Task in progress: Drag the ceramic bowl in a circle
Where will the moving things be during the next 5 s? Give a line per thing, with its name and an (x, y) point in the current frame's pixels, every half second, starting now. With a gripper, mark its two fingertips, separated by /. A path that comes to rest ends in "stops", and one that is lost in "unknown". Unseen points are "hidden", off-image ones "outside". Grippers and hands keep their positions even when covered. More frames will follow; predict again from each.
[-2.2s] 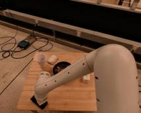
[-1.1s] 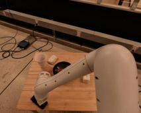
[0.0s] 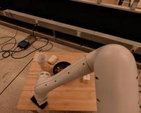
black ceramic bowl: (63, 71) (63, 71) (63, 71) (63, 71) (63, 71) (63, 71) (64, 73) (66, 78) (70, 82) (74, 77) (67, 74)
robot's right gripper: (39, 103)/(42, 108) (36, 99)/(45, 112) (37, 94)/(48, 107) (50, 85)/(59, 97) (60, 80)/(68, 92) (66, 80)/(74, 91) (67, 83)/(75, 94) (70, 88)/(73, 93) (76, 91)/(76, 92) (79, 87)/(79, 87) (72, 82)/(72, 83)

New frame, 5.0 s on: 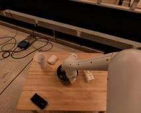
black ceramic bowl: (67, 74) (55, 74) (46, 80) (51, 85) (60, 86) (69, 81) (70, 75) (61, 72) (51, 77) (57, 82) (65, 85)
robot's right gripper: (72, 82)/(72, 83) (61, 83)/(61, 84) (53, 88)/(53, 89) (56, 95)/(56, 95) (65, 96)/(66, 97) (75, 92)/(75, 93) (75, 84)/(75, 84) (65, 81)/(66, 81) (54, 85)/(55, 86) (58, 91)/(59, 92) (68, 96)/(69, 97)

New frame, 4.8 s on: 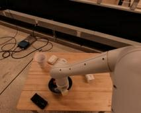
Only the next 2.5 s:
black ceramic bowl: (60, 85) (72, 85) (76, 80) (69, 77) (62, 77) (59, 78)
robot's right gripper: (65, 95)/(65, 95) (74, 95)/(75, 96) (78, 89)/(79, 90) (72, 85)/(73, 87) (64, 83)/(68, 91) (61, 80)/(69, 91)

